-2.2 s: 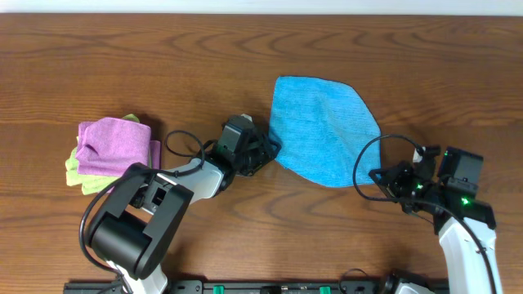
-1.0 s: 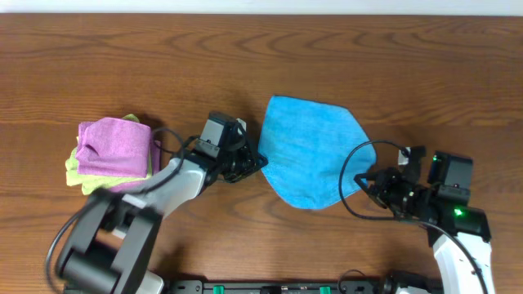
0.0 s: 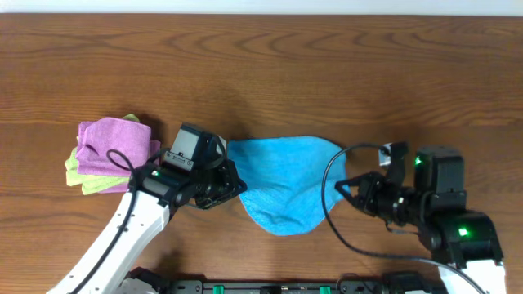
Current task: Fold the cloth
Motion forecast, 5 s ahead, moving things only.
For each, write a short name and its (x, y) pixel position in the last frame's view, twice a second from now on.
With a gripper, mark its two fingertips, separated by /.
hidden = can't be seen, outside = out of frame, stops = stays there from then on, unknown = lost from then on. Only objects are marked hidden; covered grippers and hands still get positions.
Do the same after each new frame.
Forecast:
blue cloth: (285, 181) (291, 206) (295, 226) (295, 218) (294, 203) (291, 185) (285, 168) (281, 155) (278, 144) (275, 135) (275, 135)
robot's left gripper: (245, 187)/(245, 187) (241, 189)/(241, 189) (237, 195)/(238, 194) (235, 196)/(236, 195) (233, 184)/(233, 184) (232, 164)/(232, 163) (236, 140)/(237, 140) (233, 121)/(233, 120) (236, 110)/(237, 110) (227, 97)/(230, 95) (206, 94)/(232, 77)
robot's right gripper: (337, 185)/(337, 185) (349, 211)/(349, 211) (361, 226)/(361, 226) (369, 225)/(369, 225) (367, 196)/(367, 196) (366, 171)/(366, 171) (347, 140)/(347, 140) (341, 117)/(341, 117) (335, 103)/(335, 103) (330, 90)/(330, 90) (316, 83)/(346, 89)

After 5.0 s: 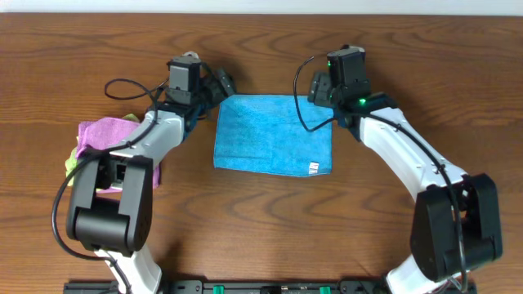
robot's left gripper: (206, 94)/(232, 77) (203, 109)/(231, 94) (201, 120)/(230, 105) (200, 124)/(230, 110) (200, 124)/(230, 110) (200, 124)/(230, 110) (200, 127)/(229, 113) (204, 134)/(233, 119) (212, 120)/(239, 105) (228, 112)/(256, 98) (222, 106)/(250, 92)
robot's right gripper: (316, 83)/(346, 89) (329, 98)/(358, 109) (334, 100)/(356, 116) (329, 108)/(344, 121) (331, 105)/(340, 112) (332, 109)/(332, 109) (323, 85)/(323, 85) (336, 65)/(336, 66) (317, 55)/(341, 76) (329, 53)/(358, 75) (326, 63)/(356, 85)

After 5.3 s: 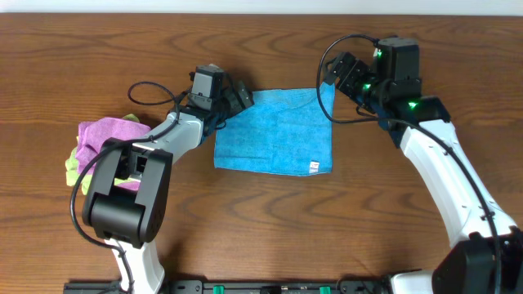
blue cloth: (275, 131) (275, 131) (275, 131) (275, 131) (274, 130) (274, 127) (275, 122) stops
robot's left gripper: (223, 107)/(250, 91) (222, 100)/(248, 84) (224, 99)/(248, 83) (232, 103)/(248, 91) (241, 86)/(244, 84) (228, 79)/(234, 73) (210, 69)/(219, 61) (206, 94)/(223, 84) (205, 147)/(218, 137) (208, 177)/(222, 162) (205, 169)/(221, 148)
robot's right gripper: (325, 64)/(354, 85) (325, 64)/(354, 85) (325, 64)/(354, 85) (325, 64)/(354, 85) (315, 87)/(345, 104) (289, 108)/(323, 116) (277, 122)/(311, 127) (291, 145)/(328, 151) (308, 167)/(346, 178) (311, 164)/(338, 181) (303, 159)/(326, 178)

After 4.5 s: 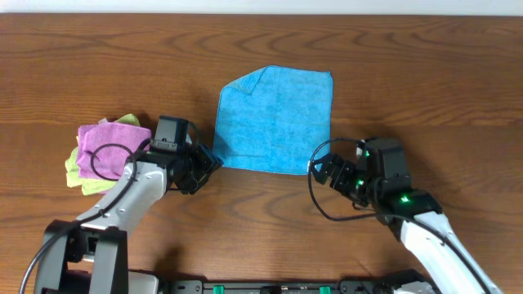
blue cloth: (275, 121) (275, 121) (275, 121) (275, 121) (275, 121) (275, 121) (276, 124) (277, 134) (276, 154) (278, 161) (281, 152)
robot's left gripper: (208, 177)/(222, 162) (205, 169)/(221, 148) (214, 169)/(232, 152) (209, 165)/(226, 147) (214, 156)/(231, 139) (225, 155)/(230, 150) (229, 156)/(229, 155) (227, 168)/(227, 167) (226, 187)/(226, 186) (225, 185)/(225, 185) (230, 160)/(231, 159)
robot's right gripper: (311, 164)/(338, 181) (303, 159)/(326, 178) (302, 159)/(325, 179) (302, 161)/(325, 181) (307, 161)/(331, 182) (304, 155)/(325, 174) (319, 172)/(319, 172) (326, 182)/(326, 182) (327, 206)/(327, 206) (329, 198)/(329, 198) (330, 176)/(330, 176)

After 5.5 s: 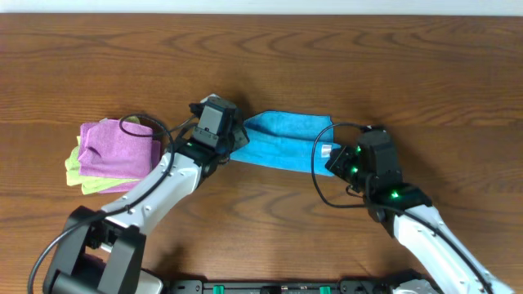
robot's left gripper: (236, 130)/(237, 130) (232, 123)/(232, 123) (232, 120)/(233, 120) (234, 120)/(235, 119) (215, 121)/(240, 107) (232, 113)/(234, 113) (236, 118)/(237, 117) (235, 126)/(235, 126) (233, 130)/(233, 130) stops
robot's right gripper: (334, 151)/(334, 151) (333, 131)/(333, 131) (332, 128)/(332, 128) (333, 129)/(333, 129) (325, 124)/(352, 137) (332, 140)/(354, 160) (330, 143)/(349, 170) (320, 145)/(339, 171) (307, 138)/(326, 161) (308, 133)/(323, 151) (316, 142)/(316, 142)

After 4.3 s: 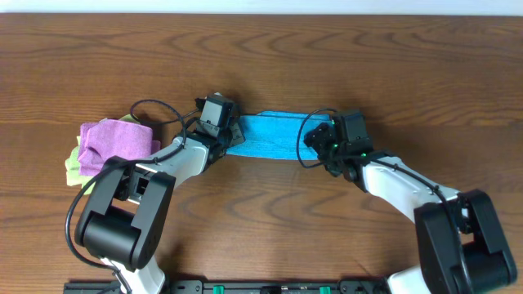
blue cloth: (278, 136) (278, 136) (278, 140) (277, 148) (273, 148) (267, 149) (263, 149) (258, 147) (253, 145) (250, 144) (248, 143)
robot's left gripper: (233, 130)/(233, 130) (232, 131)/(233, 131) (232, 135)/(232, 134) (243, 140)/(243, 140) (244, 143)/(245, 143) (246, 145)/(246, 145) (245, 134)/(245, 133) (225, 127)/(226, 126) (210, 126)/(211, 126) (195, 122)/(196, 121) (195, 122)/(196, 122)
robot's right gripper: (308, 136)/(324, 156) (316, 142)/(316, 143) (317, 151)/(317, 151) (306, 150)/(306, 150) (298, 140)/(298, 140) (290, 141)/(290, 141) (283, 144)/(283, 144) (276, 138)/(276, 138) (253, 136)/(253, 136) (241, 143)/(241, 143) (235, 141)/(235, 141)

